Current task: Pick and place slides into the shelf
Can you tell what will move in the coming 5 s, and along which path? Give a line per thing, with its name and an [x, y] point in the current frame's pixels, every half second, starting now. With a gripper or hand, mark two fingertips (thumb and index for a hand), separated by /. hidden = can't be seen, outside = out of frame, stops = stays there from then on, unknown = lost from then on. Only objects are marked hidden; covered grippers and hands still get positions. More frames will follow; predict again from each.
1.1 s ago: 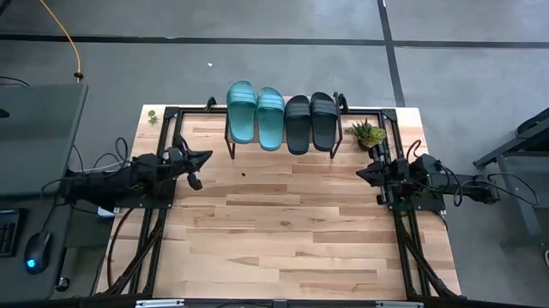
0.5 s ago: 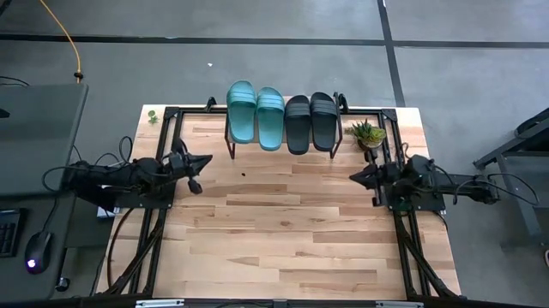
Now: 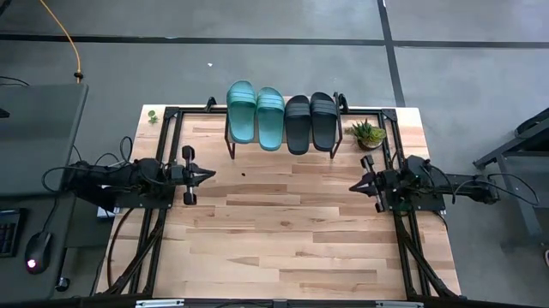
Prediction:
robot's right gripper: [349, 189]/[349, 189] [344, 181]/[344, 181] [344, 176]/[344, 176] stops

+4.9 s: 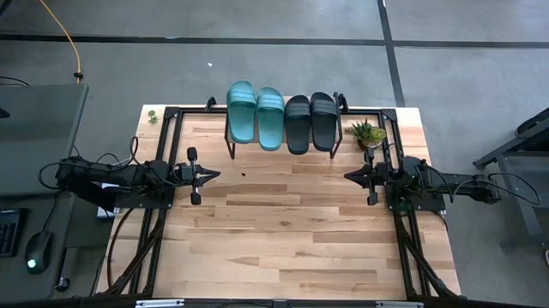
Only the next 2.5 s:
human hand: outside [0, 306]/[2, 289] [6, 254]/[23, 234] [19, 249]/[39, 234] stops

